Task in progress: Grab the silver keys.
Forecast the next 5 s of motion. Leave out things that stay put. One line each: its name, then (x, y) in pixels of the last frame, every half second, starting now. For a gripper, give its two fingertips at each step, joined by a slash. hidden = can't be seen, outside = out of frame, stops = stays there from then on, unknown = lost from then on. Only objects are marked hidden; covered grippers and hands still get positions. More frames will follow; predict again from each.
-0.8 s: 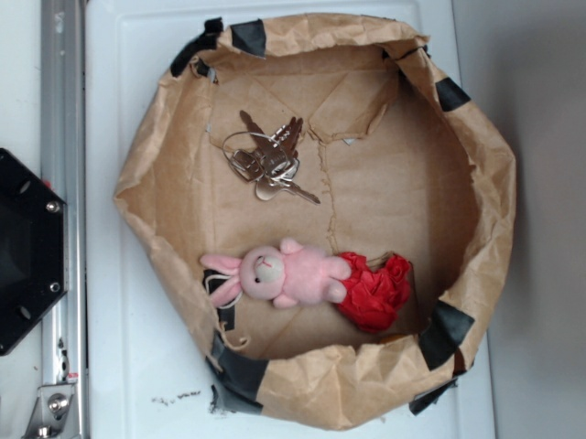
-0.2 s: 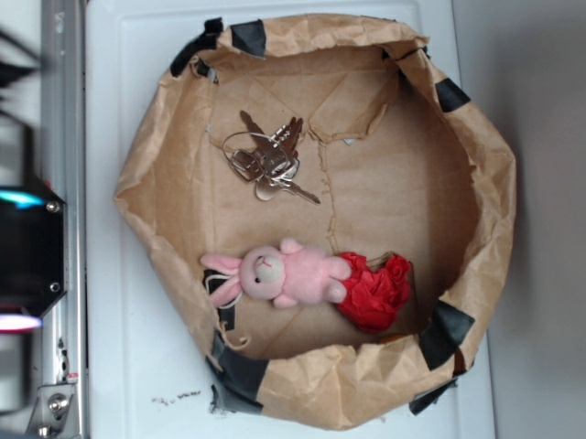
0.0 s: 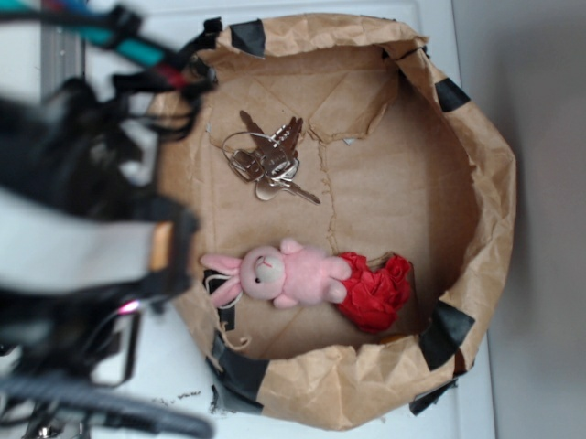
black robot gripper: (119, 178)/(114, 284) (168, 138)/(217, 201) (211, 121)/(288, 158) (244, 141)/(314, 174) (259, 134)/(322, 165) (262, 122)/(321, 151) (251, 112)/(311, 141) (238, 105)/(298, 132) (235, 113)/(294, 140) (239, 123)/(293, 150) (247, 134)/(290, 155)

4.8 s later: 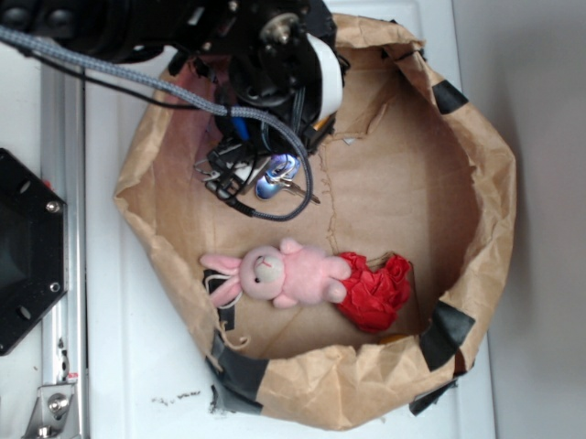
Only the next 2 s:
silver keys: (269, 158) (271, 163) (273, 165) (264, 160) (236, 151)
black robot gripper: (243, 130)/(294, 155) (254, 140)/(284, 155) (261, 144)/(278, 153) (252, 137)/(271, 147) (225, 124)/(247, 135)

